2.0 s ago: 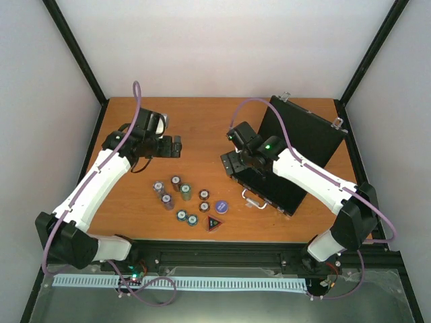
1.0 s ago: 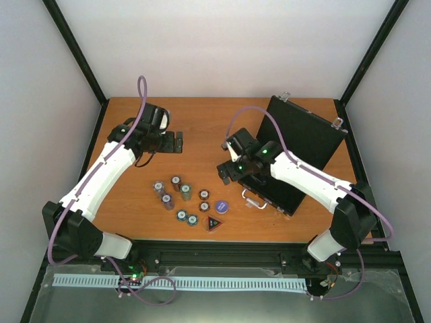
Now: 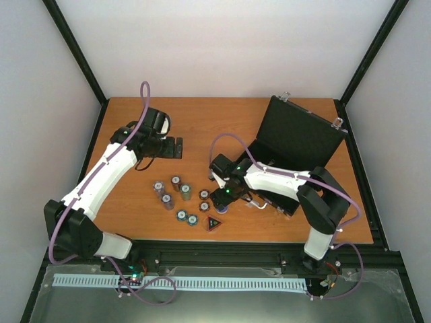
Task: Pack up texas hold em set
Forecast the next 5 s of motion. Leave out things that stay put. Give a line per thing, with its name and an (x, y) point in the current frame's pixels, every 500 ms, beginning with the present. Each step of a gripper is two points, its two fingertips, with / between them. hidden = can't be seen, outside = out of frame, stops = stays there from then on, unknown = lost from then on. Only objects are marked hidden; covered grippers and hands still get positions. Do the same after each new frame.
robot's left gripper: (157, 149)/(182, 150) (155, 153)/(180, 154) (154, 155)/(180, 156) (153, 156)/(179, 157) (153, 157)/(179, 158) (153, 159)/(178, 160) stops
robot's right gripper: (215, 206)/(232, 195) (215, 211)/(231, 200) (213, 213)/(230, 201) (214, 214)/(230, 203) (217, 212)/(230, 204) (219, 211)/(229, 205) (217, 207)/(227, 201) (225, 195)/(235, 190) (250, 170)/(261, 168) (265, 159)/(277, 158) (273, 164)/(284, 163)

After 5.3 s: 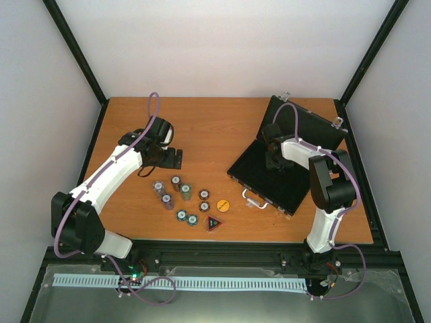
robot's right gripper: (274, 165)/(286, 164) (276, 165)/(287, 165) (274, 165)/(291, 166) (271, 164)/(290, 164) (245, 172)/(265, 169) (216, 202)/(235, 194) (213, 210)/(232, 200) (216, 210)/(233, 201) (219, 207)/(229, 202) (220, 202)/(230, 197) (244, 168)/(256, 167)

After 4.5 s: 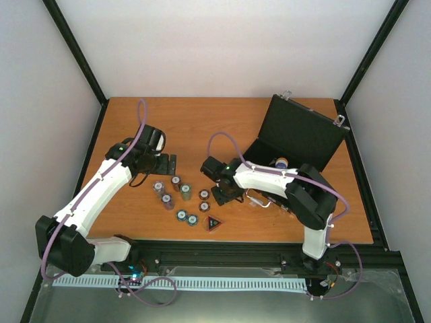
robot's right gripper: (220, 200)/(230, 195) (248, 166)/(259, 165) (273, 163)/(284, 163) (274, 164)/(288, 164) (267, 161)/(286, 161) (244, 160)/(264, 157) (237, 166)/(254, 160) (237, 168)/(254, 161) (238, 165)/(251, 159) (237, 167)/(247, 162) (234, 166)/(250, 156)

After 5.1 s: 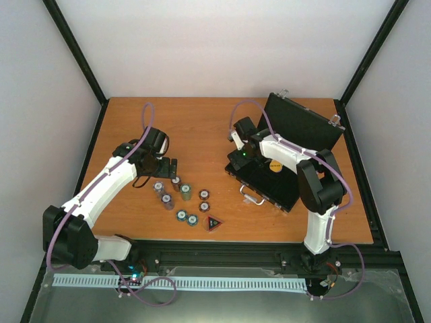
robot's right gripper: (233, 164)/(249, 154) (234, 164)/(249, 155) (236, 163)/(246, 157) (237, 156)/(246, 150) (249, 152)/(259, 147) (270, 161)/(281, 158) (272, 166)/(284, 164) (270, 165)/(287, 164) (265, 159)/(284, 158) (240, 168)/(262, 162) (211, 205)/(231, 192)

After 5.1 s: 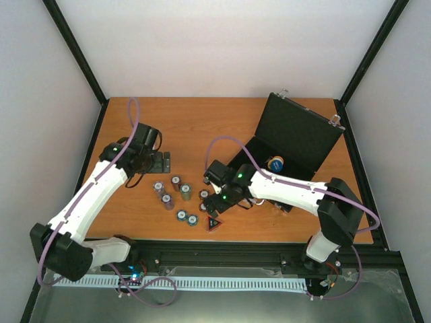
robot's right gripper: (208, 212)/(228, 199) (205, 224)/(225, 213) (205, 221)/(225, 214) (202, 223)/(222, 216) (205, 223)/(221, 218) (207, 222)/(219, 219) (207, 224)/(231, 216) (210, 230)/(230, 223) (209, 229)/(227, 223) (215, 226)/(232, 221) (231, 198)/(248, 196)

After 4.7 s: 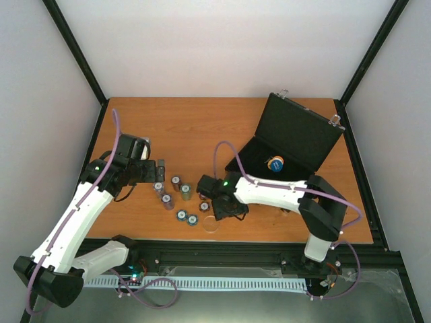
robot's right gripper: (221, 214)/(239, 209) (241, 186)/(259, 185) (252, 173)/(269, 174) (253, 171)/(269, 171) (252, 171)/(271, 171) (247, 157)/(267, 157) (246, 162)/(263, 162) (249, 160)/(263, 159) (257, 158)/(270, 157) (258, 158)/(271, 156) (261, 164)/(273, 162)

